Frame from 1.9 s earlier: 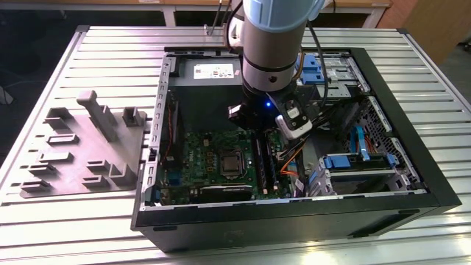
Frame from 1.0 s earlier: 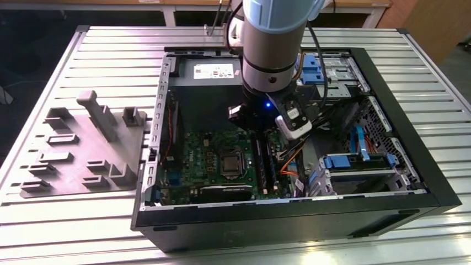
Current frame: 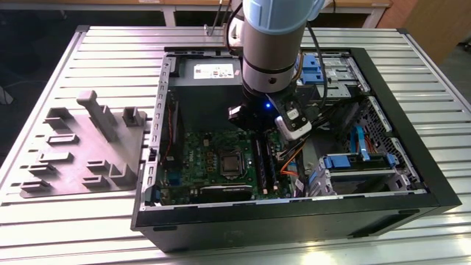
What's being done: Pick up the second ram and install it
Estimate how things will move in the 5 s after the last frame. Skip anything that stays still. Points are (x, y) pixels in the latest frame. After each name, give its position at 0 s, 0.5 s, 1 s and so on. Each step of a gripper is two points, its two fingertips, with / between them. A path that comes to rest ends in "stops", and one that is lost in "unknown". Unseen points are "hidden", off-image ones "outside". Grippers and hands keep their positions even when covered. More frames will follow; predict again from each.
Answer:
gripper: (259, 139)/(259, 139) (259, 138)/(259, 138) (260, 134)/(260, 134) (260, 134)/(260, 134) (261, 137)/(260, 137) (262, 143)/(261, 143) (263, 149)/(262, 149) (263, 154)/(263, 154) (264, 157)/(264, 157) (264, 160)/(264, 160) (264, 163)/(264, 163)

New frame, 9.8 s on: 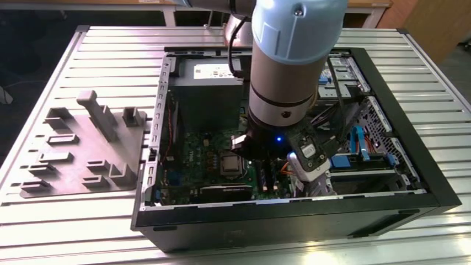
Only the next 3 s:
gripper: (265, 166)/(265, 166) (265, 166)/(265, 166) (264, 161)/(264, 161) (263, 154)/(263, 154) stops

